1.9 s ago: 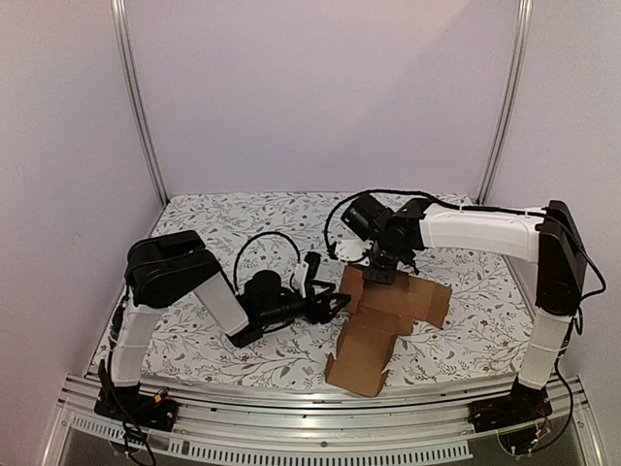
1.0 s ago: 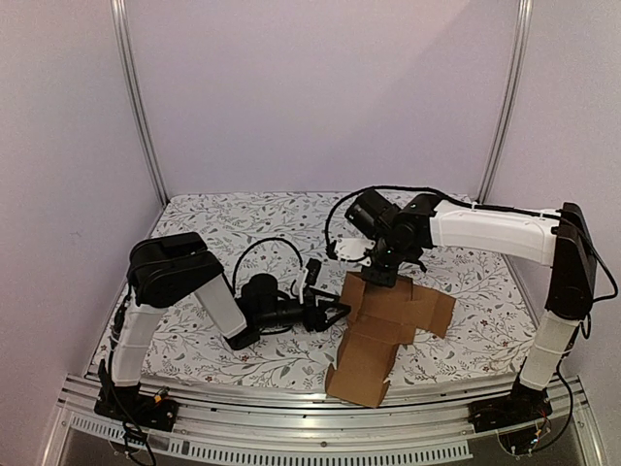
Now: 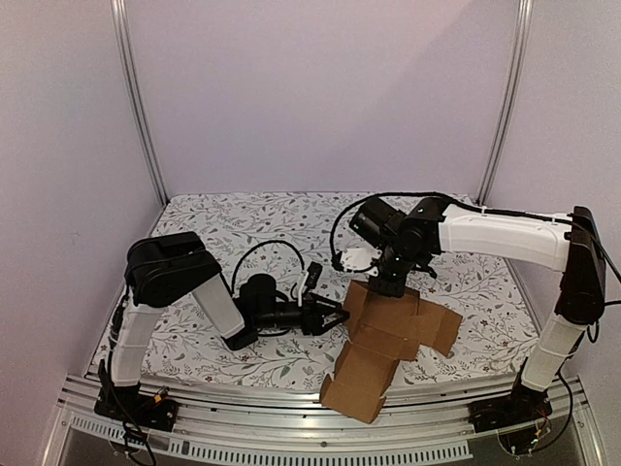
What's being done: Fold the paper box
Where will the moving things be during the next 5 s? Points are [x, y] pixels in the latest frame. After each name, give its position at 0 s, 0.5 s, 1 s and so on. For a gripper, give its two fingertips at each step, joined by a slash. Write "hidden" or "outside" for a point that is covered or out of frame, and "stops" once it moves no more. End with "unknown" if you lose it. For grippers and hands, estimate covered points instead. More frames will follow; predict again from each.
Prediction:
brown cardboard box blank: [383, 346] [388, 350] [391, 353] [391, 353] [391, 353] [391, 353] [389, 343] [386, 330] [382, 324] [386, 288] [377, 283]
robot's left gripper: [341, 307]/[348, 315] [341, 308]/[347, 315] [342, 307]/[349, 313] [343, 301]/[351, 307] [365, 241]/[386, 248] [359, 298]/[368, 305] [357, 299]/[357, 299] [351, 272]/[351, 272] [350, 273]/[350, 273] [310, 264]/[333, 278] [274, 263]/[295, 270]
robot's right gripper: [378, 287]/[380, 279] [391, 296]/[395, 281] [410, 299]/[417, 283] [426, 296]/[437, 285] [430, 301]/[443, 292] [430, 297]/[443, 287] [427, 290]/[441, 281] [417, 291]/[428, 286] [419, 284]/[420, 284] [411, 241]/[411, 241] [386, 230]/[386, 230]

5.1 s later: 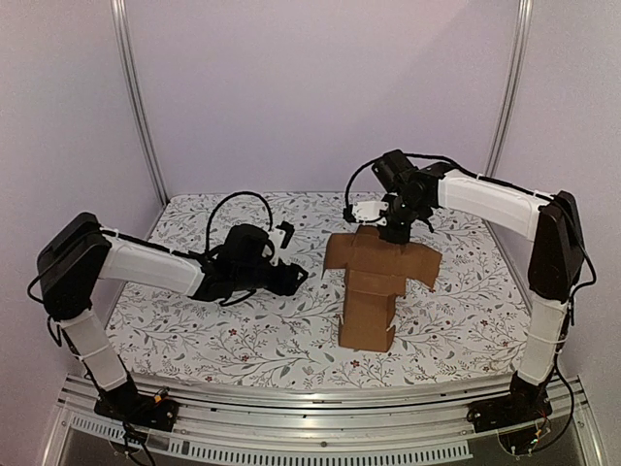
brown cardboard box blank: [376, 282] [375, 287] [375, 287] [376, 293] [377, 299] [375, 300] [375, 306] [374, 309] [373, 307] [374, 303] [375, 302]
robot's left gripper: [285, 268]/[306, 275] [318, 263]/[333, 269] [308, 263]/[323, 271] [294, 257]/[307, 258] [326, 270]/[336, 274] [332, 272]/[342, 276] [339, 281]/[348, 285] [340, 287]/[351, 293] [334, 286]/[345, 292] stops
robot's right gripper: [384, 233]/[384, 232] [381, 238]/[381, 238] [380, 238]/[380, 238] [379, 247]/[379, 246] [376, 244]/[376, 243] [374, 252]/[374, 251] [374, 247]/[374, 247] [373, 255]/[373, 255] [371, 255]/[371, 253] [370, 253]/[370, 248] [373, 256]/[373, 249]

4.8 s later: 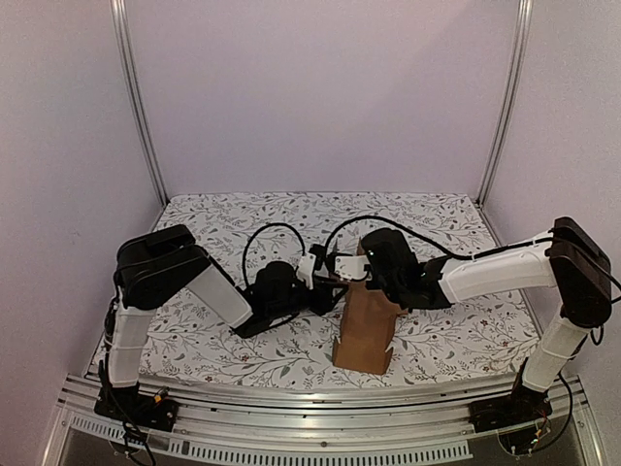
brown cardboard box blank: [375, 302] [375, 302] [375, 302] [375, 302] [375, 302] [372, 306] [375, 300] [379, 291] [381, 290] [383, 285] [381, 282]
robot's left gripper: [337, 283]/[347, 288] [332, 277]/[345, 282] [340, 244]/[357, 245] [334, 267]/[340, 267] [323, 233]/[342, 236] [332, 263]/[334, 264] [331, 259]/[331, 259] [337, 244]/[337, 244] [338, 246]/[338, 246] [339, 240]/[339, 240] [330, 233]/[346, 242]
robot's right gripper: [370, 254]/[371, 247] [390, 217]/[398, 201] [399, 237]/[410, 224] [407, 241]/[419, 229] [410, 243]/[423, 230] [410, 245]/[423, 232] [405, 241]/[418, 229] [404, 253]/[413, 245] [411, 242]/[421, 228] [413, 245]/[418, 238] [416, 235]/[417, 234]

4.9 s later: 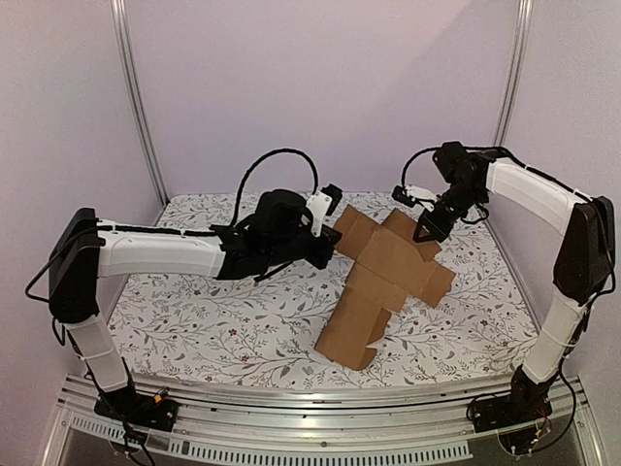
brown cardboard box blank: [382, 279] [378, 291] [373, 303] [372, 304] [371, 301] [367, 299] [364, 297] [359, 304] [359, 309] [357, 293] [356, 289]
robot's left gripper: [340, 237]/[340, 237] [299, 243]/[319, 255] [283, 266]/[300, 274] [316, 275]/[327, 284] [326, 274]/[338, 284] [327, 274]/[341, 284] [330, 273]/[346, 283] [321, 277]/[338, 287] [316, 277]/[333, 287] [316, 276]/[333, 286] [323, 270]/[339, 279]
robot's right gripper: [416, 239]/[417, 239] [404, 223]/[405, 223] [376, 246]/[376, 246] [375, 252]/[375, 252] [372, 242]/[372, 241] [371, 243]/[371, 242] [370, 244]/[370, 243] [367, 248]/[367, 247] [366, 252]/[366, 251] [364, 241]/[364, 240] [364, 244]/[365, 241]

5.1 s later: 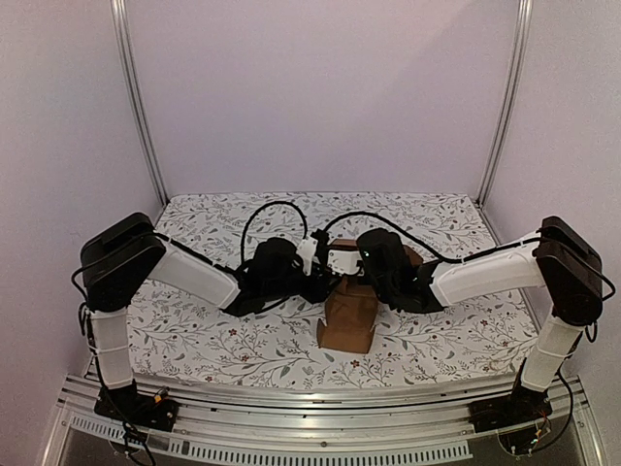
brown cardboard box blank: [356, 289] [356, 297] [361, 297] [361, 298] [368, 301] [372, 299] [372, 292] [373, 293] [373, 294] [379, 278] [381, 288]
robot's left gripper: [325, 270]/[341, 279] [327, 278]/[341, 286] [310, 241]/[331, 245] [325, 262]/[329, 263] [325, 258]/[325, 258] [332, 256]/[332, 256] [331, 251]/[331, 251] [331, 252]/[331, 252] [329, 252]/[329, 252] [312, 250]/[326, 260] [287, 248]/[304, 254]
robot's right gripper: [364, 245]/[365, 242] [367, 258]/[367, 256] [399, 236]/[413, 217] [412, 248]/[431, 232] [411, 248]/[428, 235] [411, 247]/[423, 240] [409, 253]/[420, 246] [410, 252]/[417, 243] [409, 257]/[410, 254] [410, 243]/[411, 243] [397, 243]/[397, 242]

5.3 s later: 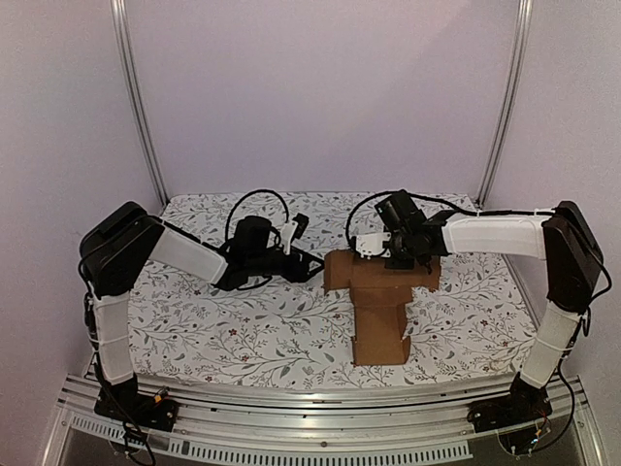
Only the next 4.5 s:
brown cardboard box blank: [381, 295] [378, 296] [381, 297] [383, 298] [378, 302] [372, 306] [370, 307] [373, 309] [374, 311] [374, 314]
robot's left gripper: [313, 259]/[325, 265] [325, 268]/[335, 275] [340, 275]/[351, 284] [347, 276]/[357, 283] [346, 278]/[357, 284] [348, 278]/[358, 283] [353, 278]/[357, 280] [356, 281]/[357, 282] [359, 282]/[360, 284] [360, 284]/[362, 287]
robot's right gripper: [390, 247]/[390, 247] [387, 244]/[387, 244] [385, 248]/[385, 247] [387, 249]/[387, 248] [388, 255]/[389, 252] [382, 264]/[383, 260] [384, 270]/[385, 264] [387, 265]/[394, 239] [376, 257]/[389, 244] [374, 271]/[385, 268]

